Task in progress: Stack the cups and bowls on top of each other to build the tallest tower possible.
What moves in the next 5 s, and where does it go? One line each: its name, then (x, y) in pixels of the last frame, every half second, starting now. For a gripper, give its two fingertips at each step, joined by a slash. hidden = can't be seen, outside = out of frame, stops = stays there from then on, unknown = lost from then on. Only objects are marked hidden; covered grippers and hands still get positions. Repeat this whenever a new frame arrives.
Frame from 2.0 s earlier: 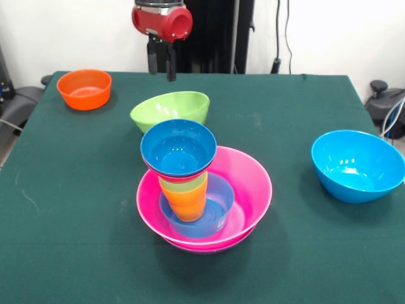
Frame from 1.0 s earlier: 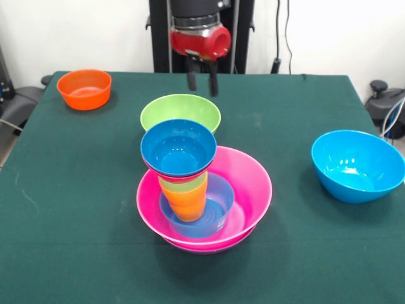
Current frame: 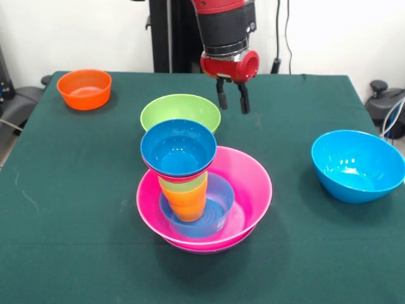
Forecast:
light green bowl: (180, 120) (180, 120) (180, 120) (180, 120) (180, 120) (167, 118) (167, 118) (170, 118) (171, 120) (176, 117) (182, 103)
gripper: (243, 112)/(227, 109) (225, 113)/(210, 109) (211, 106)/(196, 102) (228, 115)/(211, 112) (239, 123)/(223, 120) (220, 122)/(205, 119) (199, 121)/(185, 118) (204, 122)/(190, 118) (217, 123)/(202, 119) (220, 127)/(205, 123) (212, 127)/(209, 127)

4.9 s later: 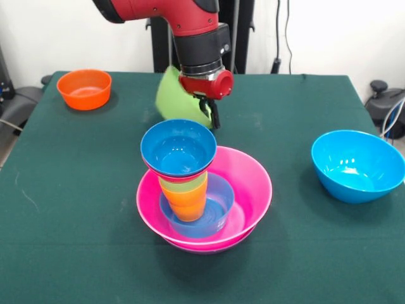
light green bowl: (182, 103) (175, 103) (159, 115) (158, 103) (158, 88) (155, 75) (142, 55) (136, 32) (140, 27) (142, 23) (145, 15)
gripper: (213, 127)/(210, 126) (201, 127)/(199, 126) (184, 118)/(184, 118) (171, 90)/(171, 90) (171, 66)/(171, 66) (169, 56)/(169, 56) (155, 32)/(155, 32) (147, 6)/(147, 6) outside outside outside

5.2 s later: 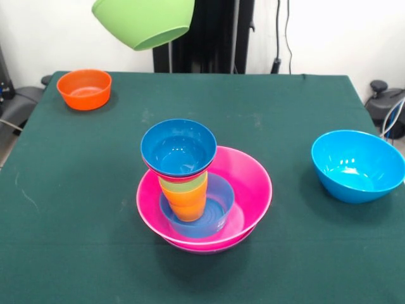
light green bowl: (146, 11) (149, 13) (149, 23) (146, 36) (150, 45) (158, 51) (163, 58) (161, 71) (159, 82) (159, 92) (159, 99)
gripper: outside outside outside (163, 7)/(163, 7) (170, 19)/(170, 19) (178, 20)/(178, 20) (187, 29)/(187, 29) (181, 41)/(181, 41) (180, 54)/(180, 54) (177, 66)/(177, 66) (179, 76)/(179, 76)

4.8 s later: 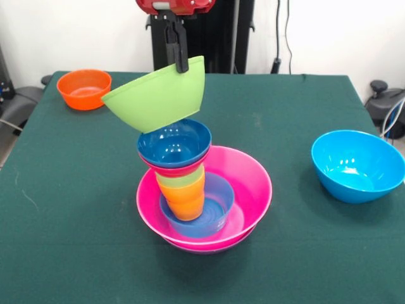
light green bowl: (158, 95) (159, 103) (158, 106) (151, 95) (143, 85) (144, 81) (162, 63) (162, 51) (153, 51) (127, 64) (97, 63)
gripper: (179, 70)/(179, 70) (179, 82)/(179, 82) (178, 82)/(178, 82) (168, 67)/(168, 67) (162, 53)/(162, 53) (163, 54)/(163, 54) (180, 41)/(180, 41) (177, 32)/(177, 32) (169, 33)/(169, 33) (138, 52)/(138, 52) (114, 59)/(114, 59)

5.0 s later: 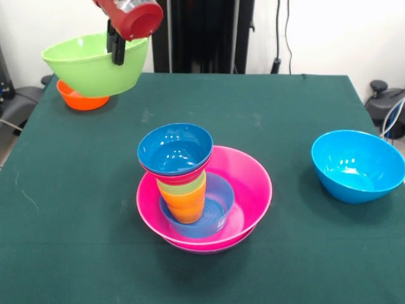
light green bowl: (97, 63) (107, 49) (124, 71) (141, 108) (142, 118) (142, 121) (146, 123) (148, 124) (148, 123) (152, 122) (157, 123)
gripper: (114, 59)/(114, 59) (129, 50)/(129, 50) (152, 74)/(152, 74) (170, 113)/(170, 113) (177, 140)/(177, 140) (175, 141)/(175, 141) (179, 138)/(179, 138) (181, 135)/(181, 135) (177, 135)/(177, 135) (184, 137)/(184, 137) (192, 138)/(192, 138)

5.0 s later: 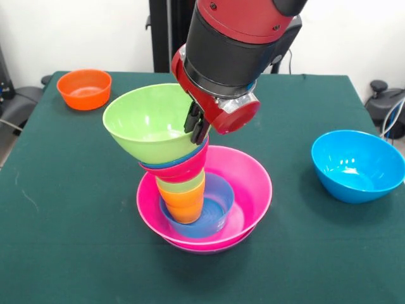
light green bowl: (157, 123) (161, 125) (166, 125) (172, 127) (174, 127) (178, 126) stops
gripper: (192, 138)/(192, 138) (197, 138)/(197, 138) (202, 138)/(202, 138) (206, 137)/(206, 137) (208, 135)/(208, 135) (209, 132)/(209, 132) (218, 146)/(199, 123) (218, 140)/(199, 117) (220, 126)/(201, 103) (241, 22)/(217, 1) outside

